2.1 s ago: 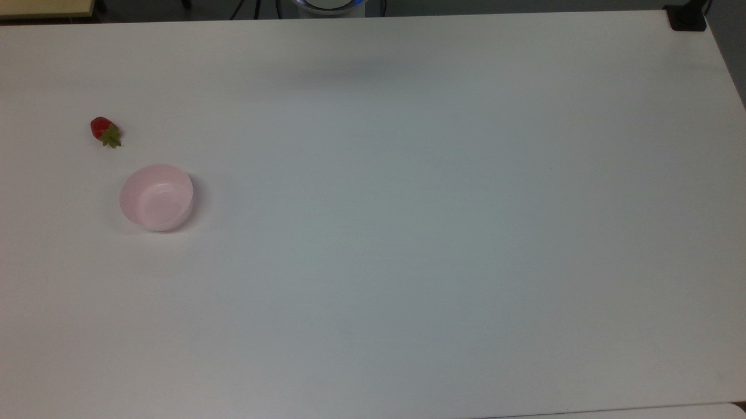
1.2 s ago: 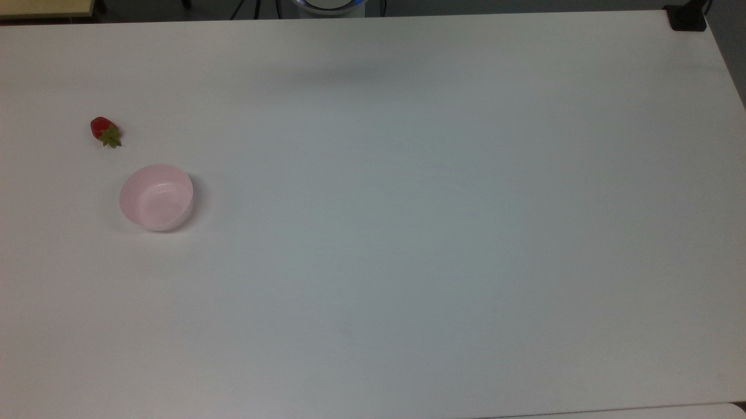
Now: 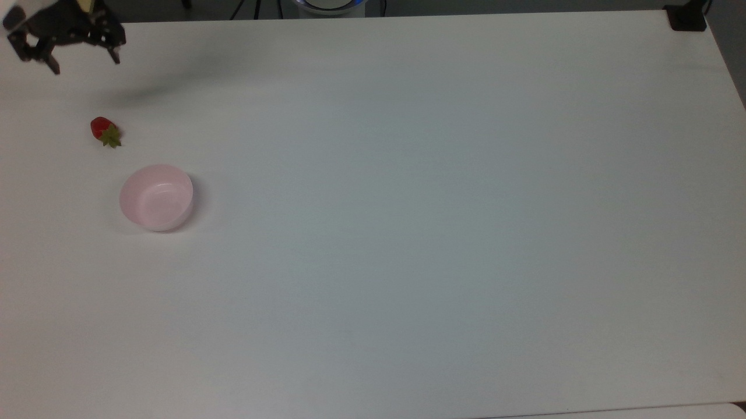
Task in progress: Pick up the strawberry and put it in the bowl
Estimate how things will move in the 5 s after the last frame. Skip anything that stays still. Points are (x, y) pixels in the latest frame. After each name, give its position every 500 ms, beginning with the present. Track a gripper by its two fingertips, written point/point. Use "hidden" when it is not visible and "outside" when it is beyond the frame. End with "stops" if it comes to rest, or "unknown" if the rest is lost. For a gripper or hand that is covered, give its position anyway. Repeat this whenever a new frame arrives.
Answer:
red strawberry with green leaves: (106, 132) (106, 132) (106, 132) (106, 132) (106, 132) (106, 132) (106, 132) (107, 131) (108, 130) (102, 133) (89, 152)
gripper: (59, 71)/(114, 62) (62, 115)/(111, 104) (86, 139)/(126, 130) (97, 143)/(128, 136) (86, 137)/(127, 128) (94, 137)/(125, 130) (92, 131)/(119, 125) (89, 130)/(122, 123) (96, 132)/(122, 126) (90, 131)/(114, 127) (82, 150)/(113, 152)

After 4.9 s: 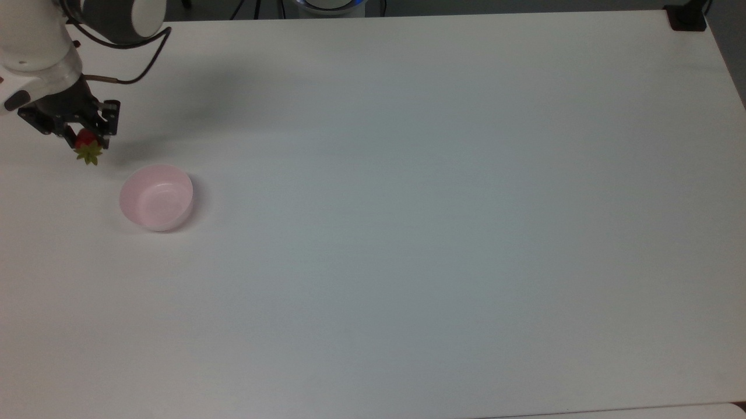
red strawberry with green leaves: (87, 145) (94, 176) (92, 171) (92, 171) (92, 171) (92, 171) (91, 172) (79, 167) (112, 182) (154, 201) (154, 203)
gripper: (77, 144)/(105, 145) (134, 175)/(166, 177) (85, 155)/(125, 160) (54, 134)/(91, 141) (77, 148)/(112, 153) (74, 160)/(113, 169) (84, 169)/(109, 176) (72, 168)/(94, 174) (106, 183)/(131, 189) (128, 183)/(175, 193) (194, 130)/(251, 145)

